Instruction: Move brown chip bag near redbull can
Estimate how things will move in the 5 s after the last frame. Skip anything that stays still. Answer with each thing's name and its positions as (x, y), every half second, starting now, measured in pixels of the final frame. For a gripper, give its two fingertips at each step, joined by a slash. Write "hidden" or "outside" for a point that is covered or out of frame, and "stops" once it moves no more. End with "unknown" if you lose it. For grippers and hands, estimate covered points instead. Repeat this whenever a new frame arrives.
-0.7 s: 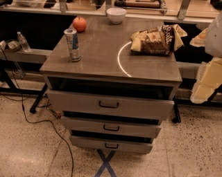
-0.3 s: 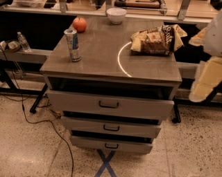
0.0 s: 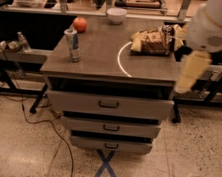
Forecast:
brown chip bag: (157, 40) (157, 40) (157, 40) (157, 40) (157, 40) (157, 40) (157, 40) (156, 41) (154, 41) (148, 40) (144, 39)
robot gripper with yellow fingers: (180, 91)/(176, 36) (157, 68)/(156, 21) (150, 56)/(151, 12) (151, 51)/(154, 8) (152, 50)/(159, 10) (158, 50)/(167, 17) (163, 50)/(174, 24) (164, 44)/(170, 31) (163, 40)/(166, 35) (157, 33)/(160, 28) (151, 29)/(155, 24)

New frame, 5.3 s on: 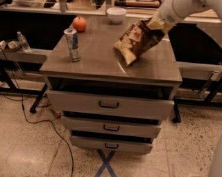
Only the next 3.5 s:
brown chip bag: (142, 39) (129, 37) (119, 35) (112, 38) (107, 40) (109, 48) stops
robot gripper with yellow fingers: (148, 26)/(151, 21) (135, 24)/(138, 19) (124, 22)/(127, 18) (116, 24)/(120, 19) (111, 27)/(114, 21) (106, 35)/(115, 19) (122, 32)/(134, 10) (138, 25)/(151, 3)

